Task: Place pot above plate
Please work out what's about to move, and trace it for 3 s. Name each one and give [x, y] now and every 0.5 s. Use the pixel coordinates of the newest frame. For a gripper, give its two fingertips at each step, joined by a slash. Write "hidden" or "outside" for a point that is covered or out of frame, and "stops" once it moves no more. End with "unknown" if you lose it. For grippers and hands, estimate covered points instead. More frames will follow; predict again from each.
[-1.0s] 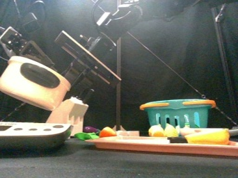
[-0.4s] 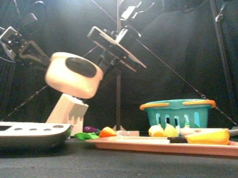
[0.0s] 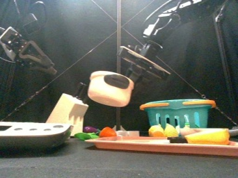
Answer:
pale pink pot with dark handle: [111, 88] [136, 106] [146, 116] [151, 121] [152, 125] [146, 126] [140, 128]
right gripper: [126, 87]/[130, 90] [150, 105]/[154, 107] [160, 114]/[164, 116] [167, 118]/[171, 119] [168, 121]/[172, 121] [161, 123]/[165, 123] [155, 125]/[159, 125]

